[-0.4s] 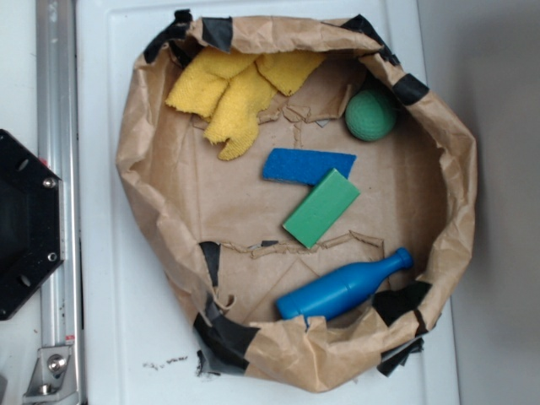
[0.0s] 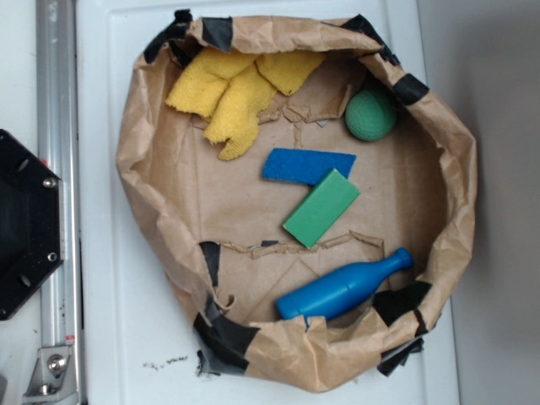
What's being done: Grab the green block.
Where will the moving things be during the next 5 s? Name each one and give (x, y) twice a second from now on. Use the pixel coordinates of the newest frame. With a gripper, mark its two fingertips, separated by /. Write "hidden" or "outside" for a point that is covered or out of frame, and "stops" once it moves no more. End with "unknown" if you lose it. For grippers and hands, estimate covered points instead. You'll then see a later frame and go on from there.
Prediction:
green block: (321, 208) (321, 208) (321, 208) (325, 201) (333, 191) (333, 191) (329, 195) (329, 195) hidden (329, 195) hidden
blue sponge: (308, 167) (308, 167) (308, 167) hidden hidden hidden hidden (326, 165) hidden (326, 165) (326, 165)
robot's right gripper: outside (111, 111)/(140, 215) (232, 120)/(281, 194) (301, 125)/(351, 183) (326, 145)/(366, 187) (337, 155)/(363, 198) (333, 147)/(341, 175) (350, 132)/(352, 193) (334, 161)/(320, 239) (326, 167)/(310, 243) (325, 134)/(313, 210)

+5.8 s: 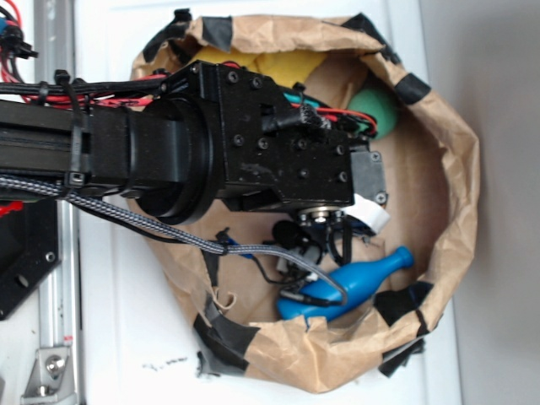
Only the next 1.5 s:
robot's right gripper: (340, 167)/(326, 239) (346, 167)/(332, 238) (343, 165)/(335, 210) (332, 167)/(325, 205)

